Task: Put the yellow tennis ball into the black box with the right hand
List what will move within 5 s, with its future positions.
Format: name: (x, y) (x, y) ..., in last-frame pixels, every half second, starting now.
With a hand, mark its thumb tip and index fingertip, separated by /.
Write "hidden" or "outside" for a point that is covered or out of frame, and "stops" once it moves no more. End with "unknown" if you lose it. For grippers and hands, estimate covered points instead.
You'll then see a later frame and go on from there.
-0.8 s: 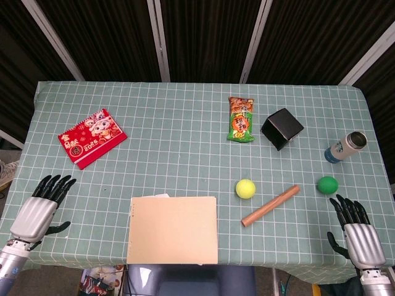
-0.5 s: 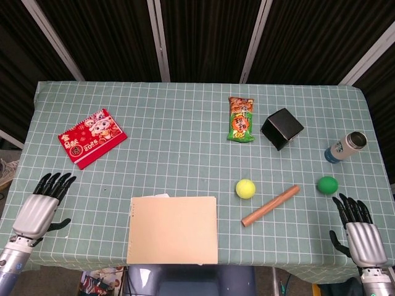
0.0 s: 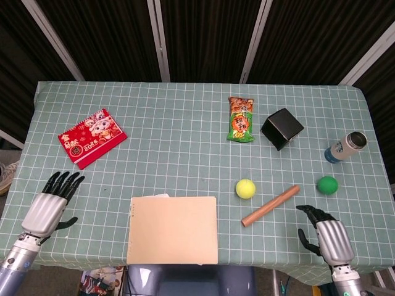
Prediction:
yellow tennis ball: (246, 189) (246, 189) (246, 189) (246, 189) (246, 182) (249, 180) (251, 175) (255, 168) (259, 163) (263, 158) (267, 154)
left robot hand: (77, 219)/(83, 177) (79, 218)/(87, 177) (80, 217)/(89, 176) (80, 215)/(89, 174) (81, 213)/(89, 173) (82, 214)/(90, 174) (82, 213)/(90, 173) stops
right robot hand: (300, 230)/(297, 207) (275, 226)/(269, 212) (253, 222)/(245, 215) (240, 214)/(233, 207) (239, 201)/(233, 196) (241, 194)/(235, 185) (244, 190)/(238, 179) (248, 185)/(242, 174) (254, 180)/(248, 168) (257, 175)/(251, 163) (259, 171)/(252, 159)

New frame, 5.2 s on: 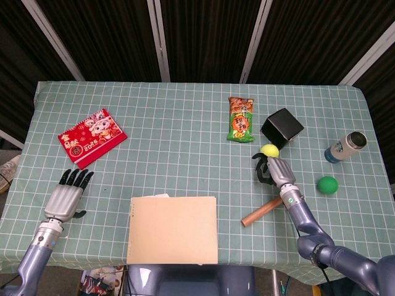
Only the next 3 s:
yellow tennis ball: (269, 153) (271, 146) (272, 141) (275, 130) stops
right robot hand: (259, 170)/(252, 158) (262, 163)/(256, 153) (266, 160)/(260, 149) (267, 158)/(264, 136) (267, 154)/(264, 131) (260, 169)/(256, 145) (282, 197)/(280, 167)

